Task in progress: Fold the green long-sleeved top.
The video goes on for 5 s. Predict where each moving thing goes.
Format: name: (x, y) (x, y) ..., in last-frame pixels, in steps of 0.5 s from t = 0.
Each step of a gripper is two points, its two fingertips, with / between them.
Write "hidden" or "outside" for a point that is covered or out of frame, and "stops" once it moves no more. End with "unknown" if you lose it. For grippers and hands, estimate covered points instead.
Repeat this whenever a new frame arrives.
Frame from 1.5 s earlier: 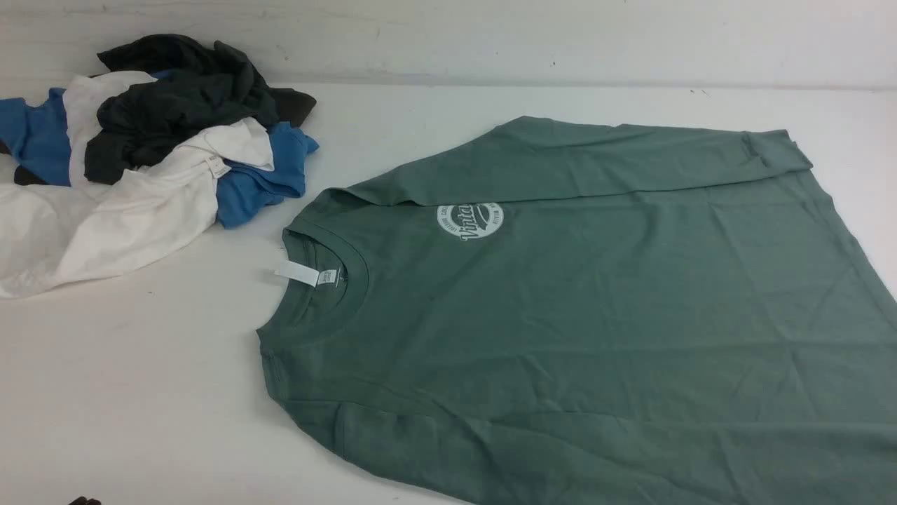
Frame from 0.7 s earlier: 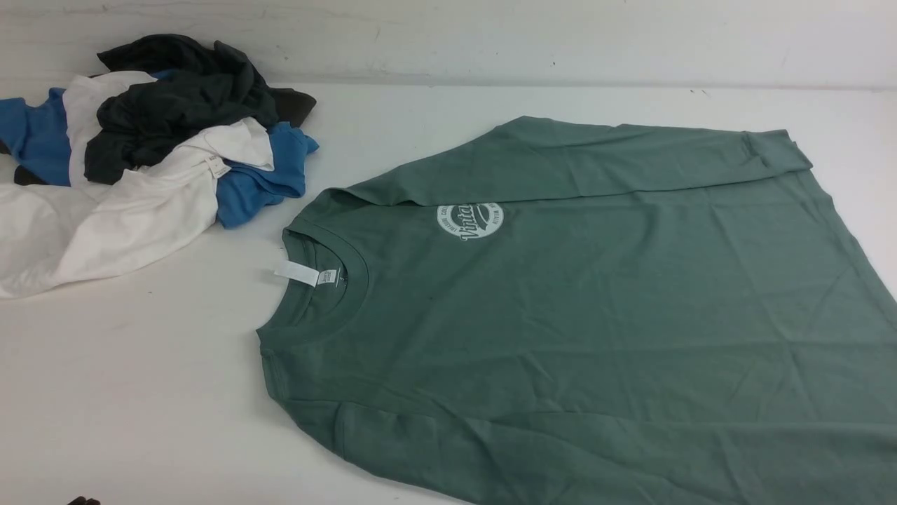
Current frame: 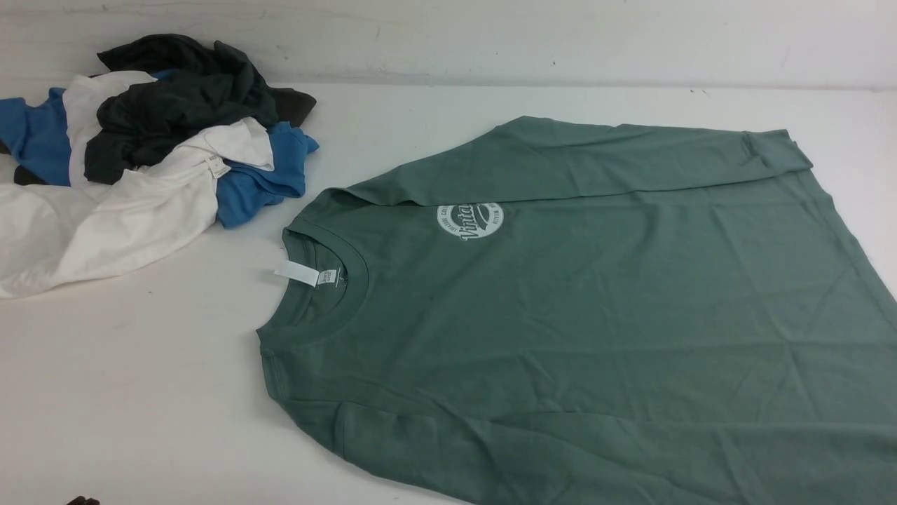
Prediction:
robot's left gripper: outside (93, 457)/(93, 457) outside (266, 443)/(266, 443) (276, 432)/(276, 432) (276, 432)/(276, 432) (277, 425)/(277, 425) (277, 424)/(278, 424) (278, 424)/(279, 424) (282, 420)/(283, 420) (284, 388)/(285, 388)
robot's right gripper: outside outside outside outside outside outside outside outside outside outside (851, 195)/(865, 194)

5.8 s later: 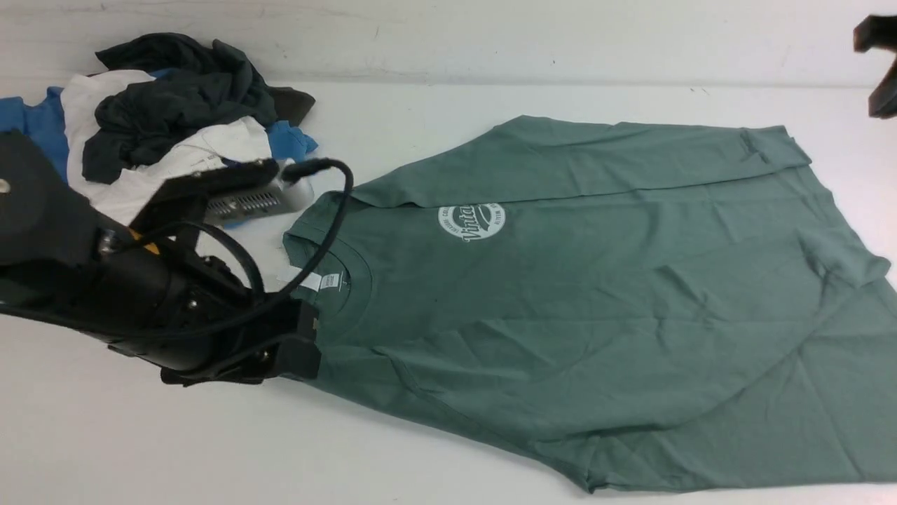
green long-sleeved top: (617, 302) (617, 302) (617, 302) (524, 351) (521, 351) (518, 351) (516, 351) (516, 351) (519, 350) (526, 349) (533, 348)
robot's left gripper: (269, 370)/(313, 368) (303, 374)/(343, 367) (314, 392)/(321, 390) (159, 467)/(161, 467) (115, 466)/(152, 472) (103, 429)/(158, 437) (119, 437)/(174, 443) (130, 428)/(184, 433) stops
robot's right gripper: (878, 106)/(880, 106) outside outside outside (884, 316)/(885, 316) (765, 152)/(794, 158) (693, 163)/(722, 164) (689, 185)/(715, 186) (705, 189)/(718, 189) (728, 170)/(730, 169) (738, 152)/(740, 152)

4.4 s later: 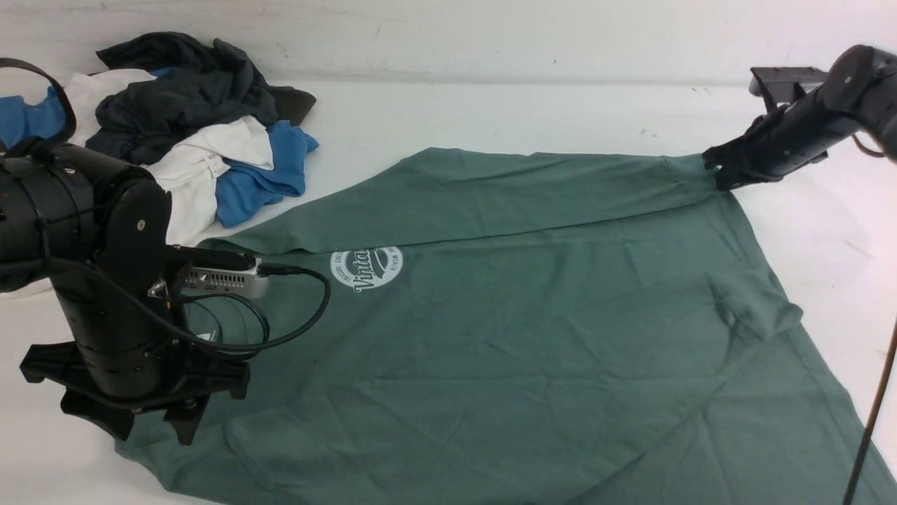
green long-sleeved top: (526, 349) (532, 348) (538, 346) (544, 345) (545, 344) (547, 343) (549, 343) (547, 342) (544, 348) (542, 355) (541, 356)
robot's left gripper: (131, 427)/(185, 432) (132, 427)/(185, 431) (132, 427)/(186, 432) (134, 425)/(188, 430) (137, 421)/(191, 426) (138, 421)/(191, 426) (138, 421)/(191, 425) (146, 382)/(197, 386) (174, 278)/(174, 278) (193, 289)/(193, 289) (194, 290)/(194, 290)
robot's right gripper: (721, 181)/(723, 181) (738, 146)/(740, 145) (740, 183)/(749, 182) (732, 175)/(749, 173) (732, 188)/(749, 187) (741, 186)/(749, 185) (749, 185)/(751, 185) (778, 131)/(779, 131) (876, 110)/(878, 110) (895, 403)/outside (863, 414)/outside

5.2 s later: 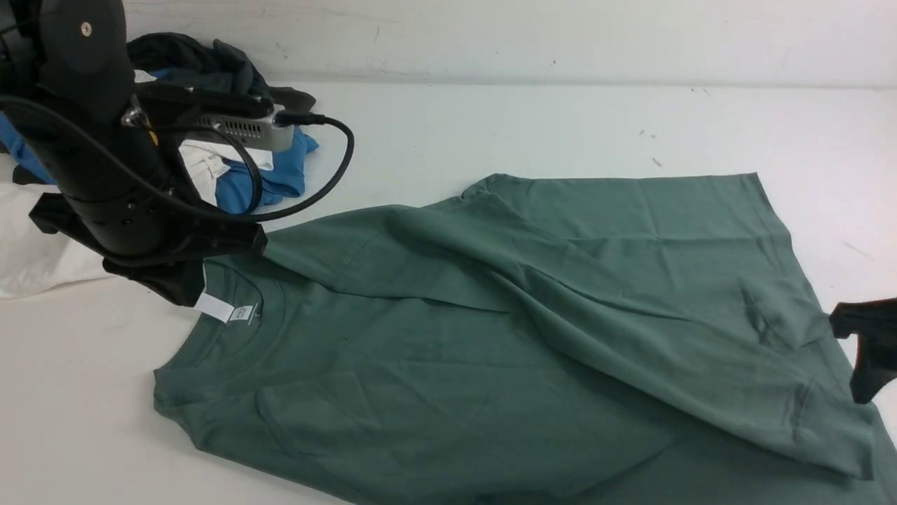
green long-sleeved top: (541, 356) (541, 356) (541, 356) (541, 356) (524, 364) (499, 376) stops
robot's left gripper: (189, 293)/(189, 293) (167, 469)/(183, 471) (232, 480)/(280, 474) (247, 472)/(287, 465) (230, 490)/(231, 490) outside outside outside outside outside outside
robot's right gripper: (863, 396)/outside outside outside (893, 464)/outside outside outside outside outside outside outside outside

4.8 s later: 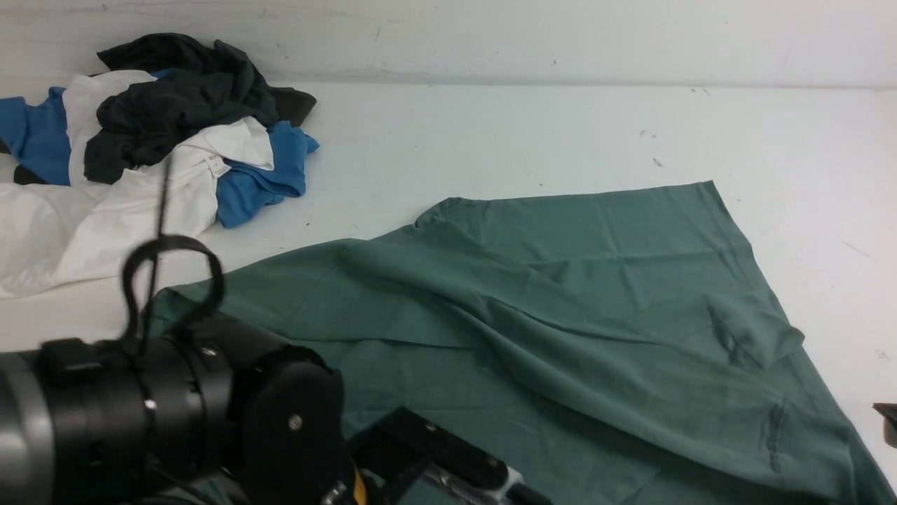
green long-sleeved top: (505, 379) (505, 379) (513, 382) (534, 389) (544, 393) (544, 393) (543, 391) (542, 386) (537, 354) (529, 327) (521, 301)
robot's left gripper: outside outside outside outside outside outside outside outside (452, 391)/(454, 393) (437, 264)/(440, 265) (444, 233)/(447, 234)
robot's right gripper: outside outside outside outside outside outside outside outside outside (858, 253)/(863, 254) (767, 212)/(771, 212)

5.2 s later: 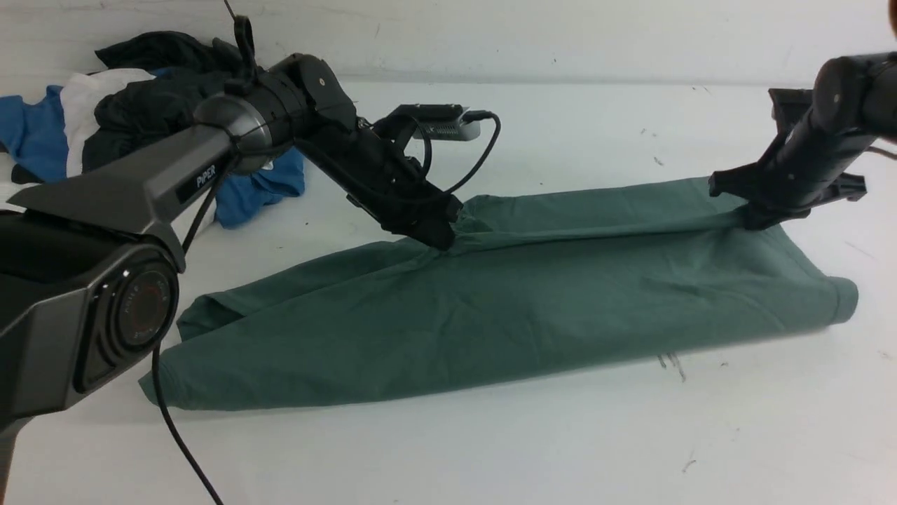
green long-sleeved top: (519, 295) (517, 250) (509, 232) (505, 231) (505, 231) (509, 239) (584, 313) (623, 353) (630, 361) stops
robot's left gripper: (449, 244)/(451, 245) (455, 183)/(457, 184) (446, 176)/(452, 177) (369, 139)/(402, 139) (342, 167)/(368, 167) (347, 151)/(355, 151) (302, 218)/(302, 218) (297, 274)/(297, 274) (297, 273)/(297, 273) (298, 276)/(298, 276) (301, 284)/(301, 284)
robot's right gripper: (754, 222)/(757, 222) (742, 166)/(746, 166) (703, 161)/(730, 163) (776, 157)/(839, 160) (761, 217)/(815, 218) (780, 261)/(783, 261) (874, 420)/(878, 420) outside outside outside outside

